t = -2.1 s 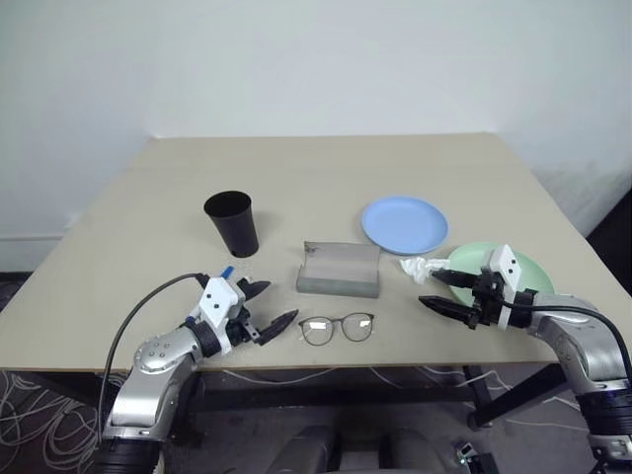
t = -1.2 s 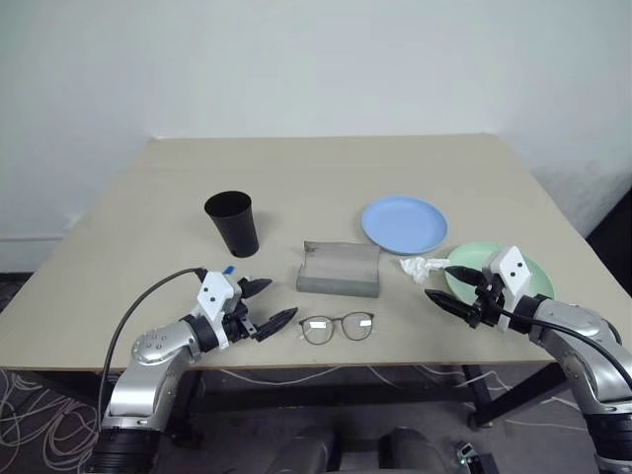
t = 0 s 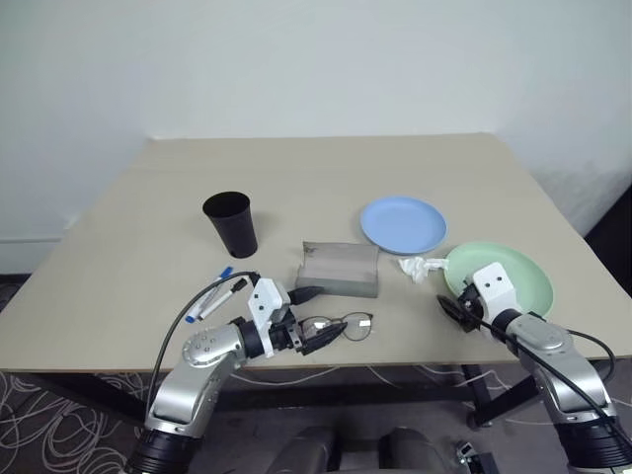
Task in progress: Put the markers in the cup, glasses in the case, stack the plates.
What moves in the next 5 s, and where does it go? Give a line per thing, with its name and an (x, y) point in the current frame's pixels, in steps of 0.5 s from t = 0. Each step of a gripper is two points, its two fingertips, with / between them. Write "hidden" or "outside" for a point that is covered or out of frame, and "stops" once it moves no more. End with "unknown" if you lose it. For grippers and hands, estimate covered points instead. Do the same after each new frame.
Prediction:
green plate: (500, 281) (498, 273) (493, 243) (462, 207) (409, 208) (400, 224) stops
crumpled white tissue: (422, 269) (422, 269) (422, 269) (422, 269) (422, 269) (422, 269) (422, 269) (422, 269) (419, 266) (412, 253) (405, 225)
left gripper: (324, 288)/(348, 323) (329, 286)/(353, 322) (329, 283)/(353, 318) (328, 277)/(353, 311) (325, 276)/(351, 309) (324, 276)/(350, 308) stops
right gripper: (462, 281)/(436, 295) (455, 281)/(444, 288) (453, 258)/(446, 263) (428, 230)/(422, 235) (385, 225)/(379, 232) (384, 218)/(374, 234) (407, 224)/(393, 243) (429, 248)/(407, 272) (433, 262)/(415, 277) (424, 254)/(418, 258) (416, 222)/(407, 229)

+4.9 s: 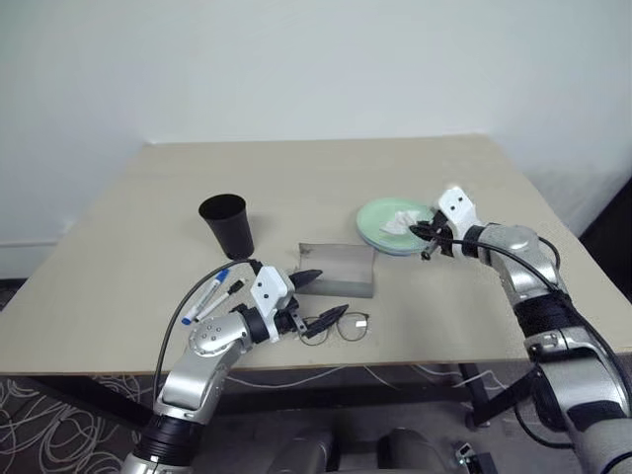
crumpled white tissue: (404, 222) (409, 237) (414, 239) stops
left gripper: (323, 271)/(350, 304) (321, 273)/(347, 306) (315, 267)/(339, 302) (321, 280)/(330, 321) (327, 297)/(324, 338) (330, 306)/(328, 332) (334, 314)/(332, 327) (337, 309)/(334, 318) (339, 308)/(334, 321) stops
right gripper: (416, 223)/(409, 227) (417, 219)/(400, 236) (420, 241)/(405, 263) (412, 257)/(398, 280) (405, 270)/(393, 294) (404, 274)/(393, 299) (404, 277)/(392, 304) (402, 279)/(391, 306) (400, 279)/(389, 306) stops

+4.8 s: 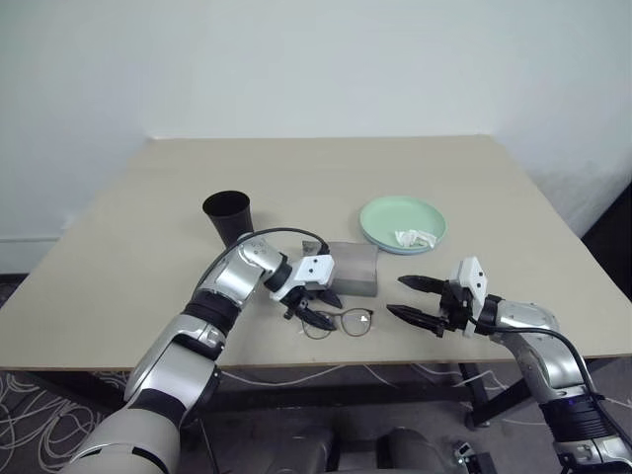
dark-framed eyeglasses: (337, 323) (336, 314) (337, 284) (342, 257) (340, 267) (335, 279) (330, 286) (335, 281) stops
left gripper: (343, 307)/(336, 329) (340, 306)/(336, 318) (341, 284)/(339, 288) (347, 258)/(345, 262) (346, 267)/(344, 271) (340, 282)/(338, 286) (333, 289)/(330, 295) (341, 271)/(339, 284) (333, 228)/(337, 245) (327, 221)/(331, 231) (324, 228)/(326, 233)

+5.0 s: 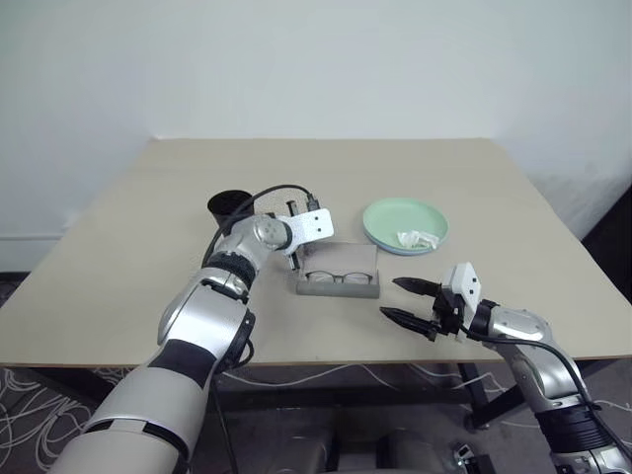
gray glasses case: (338, 271) (340, 276) (338, 273) (338, 275) (338, 277) (337, 283) stops
left gripper: (324, 228)/(326, 233) (323, 245)/(323, 249) (331, 273)/(330, 277) (333, 264)/(332, 268) (335, 255)/(334, 259) (332, 257)/(331, 261) (323, 236)/(322, 240) (284, 243)/(293, 254) (243, 264)/(260, 281) (246, 276)/(256, 287) (246, 280)/(249, 284)
right gripper: (392, 280)/(379, 308) (389, 279)/(376, 307) (387, 280)/(374, 308) (394, 277)/(380, 304) (400, 274)/(386, 299) (404, 270)/(390, 294) (402, 266)/(387, 291) (399, 265)/(384, 290) (396, 266)/(382, 291) stops

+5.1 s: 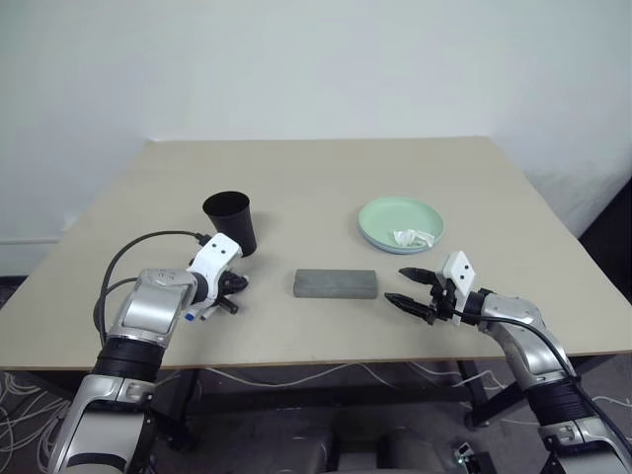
black-capped marker: (224, 297) (224, 247) (223, 196) (223, 173) hidden hidden hidden hidden hidden hidden hidden
blue-capped marker: (209, 294) (209, 294) (209, 294) (209, 294) (209, 294) (209, 294) (209, 294) (209, 294) (209, 294) (227, 285) (264, 232)
left gripper: (246, 280)/(248, 283) (238, 225)/(242, 228) (231, 170)/(236, 172) (225, 146)/(239, 150) (219, 153)/(257, 163) (224, 151)/(256, 166) (215, 203)/(248, 218) (207, 255)/(240, 269) (222, 273)/(237, 280) (247, 265)/(251, 269) (280, 211)/(284, 216)
right gripper: (398, 271)/(384, 294) (397, 268)/(383, 292) (396, 266)/(382, 290) (396, 265)/(381, 290) (396, 266)/(382, 290) (395, 265)/(382, 290) (391, 264)/(378, 291) stops

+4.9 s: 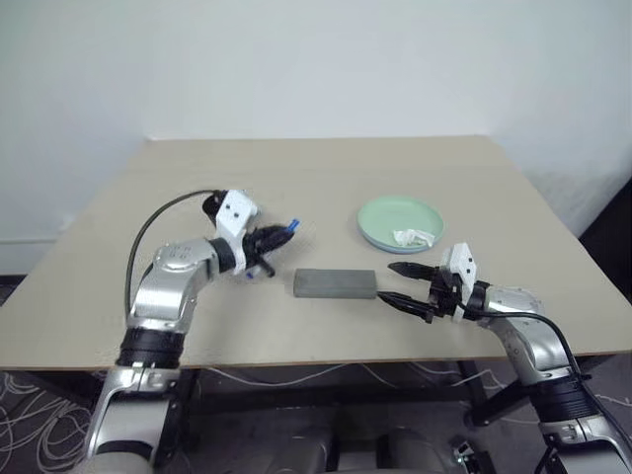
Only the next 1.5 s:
blue-capped marker: (273, 249) (231, 165) (231, 194) (231, 223)
left gripper: (291, 228)/(294, 233) (235, 143)/(242, 146) (224, 145)/(247, 153) (213, 147)/(253, 159)

